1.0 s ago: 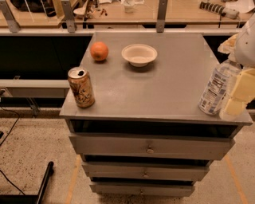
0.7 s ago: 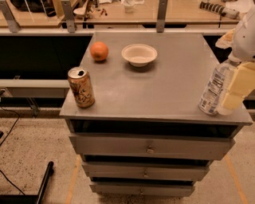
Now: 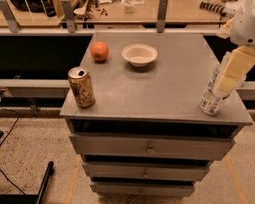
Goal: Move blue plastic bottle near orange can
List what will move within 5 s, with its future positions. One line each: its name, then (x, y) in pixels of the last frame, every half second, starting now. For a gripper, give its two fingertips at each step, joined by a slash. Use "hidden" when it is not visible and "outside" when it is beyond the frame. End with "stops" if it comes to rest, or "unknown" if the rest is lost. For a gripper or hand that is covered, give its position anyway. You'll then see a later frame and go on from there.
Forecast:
robot gripper with yellow fingers: (218, 92)/(218, 34) (223, 90)/(227, 35) (228, 88)/(236, 36) (233, 88)/(243, 37) (232, 91)/(244, 39) (228, 93)/(241, 42) (219, 94)/(233, 45) (216, 94)/(231, 48) (215, 94)/(230, 50) (212, 90)/(226, 58) (212, 85)/(224, 62)

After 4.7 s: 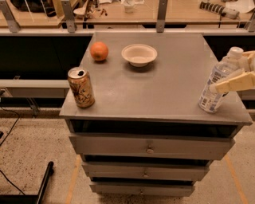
clear plastic water bottle: (220, 82) (219, 79) (209, 70) (194, 56) (180, 43) (153, 36) (140, 40) (129, 52) (112, 73) stops
robot gripper with yellow fingers: (211, 88)/(224, 62) (212, 84)/(223, 63) (202, 74)/(214, 54) (188, 62)/(200, 40) (173, 49)/(186, 27) (147, 41)/(159, 18) (133, 45)/(145, 22) (122, 57)/(133, 34) (105, 78)/(114, 53) stops

